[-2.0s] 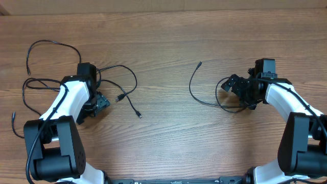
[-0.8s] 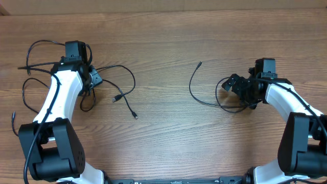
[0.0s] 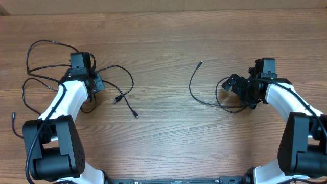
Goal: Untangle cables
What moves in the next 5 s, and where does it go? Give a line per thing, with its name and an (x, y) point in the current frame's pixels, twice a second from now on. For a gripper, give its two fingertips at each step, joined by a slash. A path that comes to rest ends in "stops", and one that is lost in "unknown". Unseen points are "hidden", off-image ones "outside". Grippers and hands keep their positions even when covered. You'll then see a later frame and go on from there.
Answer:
long black USB cable: (79, 78) (80, 79) (80, 77) (72, 74) (63, 71) (54, 68) stops
long black cable with slim plug: (61, 99) (62, 99) (62, 97) (53, 97) (45, 97) (37, 98) (39, 99) stops
robot's left gripper: (89, 87)/(93, 85) (85, 91)/(95, 87) (97, 88)/(97, 88) (82, 62)/(82, 62) (44, 68)/(44, 68) (26, 81)/(27, 81) (23, 91)/(33, 73) (57, 76)/(58, 74) (96, 83)/(101, 79) (114, 98)/(120, 95) (109, 101)/(117, 97)
robot's right gripper: (224, 87)/(241, 99) (224, 87)/(241, 99) (224, 85)/(241, 98) (224, 84)/(241, 96) (224, 84)/(241, 96) (224, 84)/(241, 96) (224, 84)/(241, 96) (224, 84)/(241, 96) (219, 84)/(235, 97) (194, 91)/(208, 102) (173, 95)/(181, 99)

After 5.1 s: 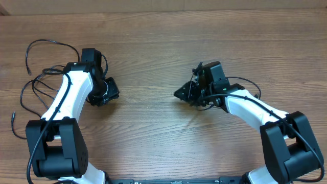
short black USB cable: (221, 94) (221, 94) (221, 94) (221, 94) (221, 94) (221, 94) (221, 94) (221, 94) (221, 94) (220, 93) (213, 92)
robot's right gripper: (179, 95)/(180, 95) (210, 87)/(210, 87) (221, 91)/(221, 91) (224, 93)/(224, 93) (217, 98)/(217, 98) (208, 97)/(209, 98) (210, 82)/(210, 83) (219, 84)/(220, 84) (221, 80)/(221, 80) (219, 84)/(219, 84) (195, 88)/(195, 88)

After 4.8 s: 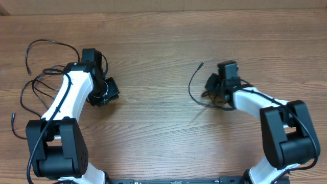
short black USB cable: (219, 93) (204, 90) (203, 90) (202, 90) (202, 90) (202, 90) (202, 90) (202, 90) (202, 90) (202, 90) (200, 91)
robot's left gripper: (109, 102)/(116, 98) (109, 102)/(116, 98) (109, 101)/(117, 97) (120, 100)/(129, 96) (152, 98)/(174, 93) (159, 99)/(183, 97) (165, 96)/(183, 95) (168, 98)/(188, 97) (171, 101)/(176, 101) (175, 82)/(179, 82) (174, 94)/(180, 95)
robot's right gripper: (210, 84)/(210, 84) (185, 91)/(185, 91) (179, 92)/(179, 92) (207, 85)/(211, 86) (245, 83)/(264, 98) (252, 77)/(270, 93) stops

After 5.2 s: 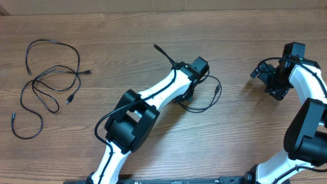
short black USB cable: (198, 92) (197, 92) (197, 92) (197, 92) (197, 92) (195, 93) (184, 96) (173, 95) stops
robot's left gripper: (173, 95)/(174, 95) (142, 96)/(142, 96) (164, 96)/(164, 96) (164, 106)/(166, 106) (168, 102)/(178, 99) (176, 105)/(181, 104) (153, 98)/(156, 98) (149, 95)/(151, 95) (158, 93)/(164, 94) (169, 105)/(178, 113) (172, 109)/(173, 109)

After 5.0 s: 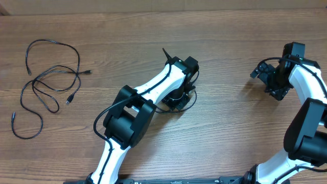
short black USB cable: (173, 95) (171, 94) (171, 94) (171, 94) (171, 94) (171, 94) (170, 94) (169, 94) (170, 94) (171, 94) (157, 81)
robot's left gripper: (172, 108)/(173, 108) (164, 95)/(175, 98) (158, 85)/(178, 91) (154, 85)/(176, 89) (159, 90)/(166, 92) (165, 99)/(171, 100) (161, 100)/(171, 103) (147, 95)/(158, 96) (148, 98)/(149, 98) (150, 96)/(150, 96) (128, 65)/(128, 65)

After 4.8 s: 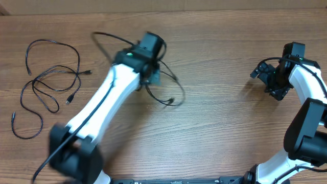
short black USB cable: (163, 84) (149, 76) (134, 69) (152, 70) (140, 75) (122, 86) (119, 89) (118, 90) (118, 90) (114, 86) (106, 81)
robot's left gripper: (144, 74)/(144, 74) (118, 62)/(118, 62) (122, 49)/(122, 49) (129, 48)/(129, 48) (98, 54)/(98, 54) (56, 67)/(56, 67) (68, 73)/(83, 64) (112, 63)/(112, 63) (133, 72)/(143, 69) (143, 75)/(145, 75) (125, 70)/(125, 70)

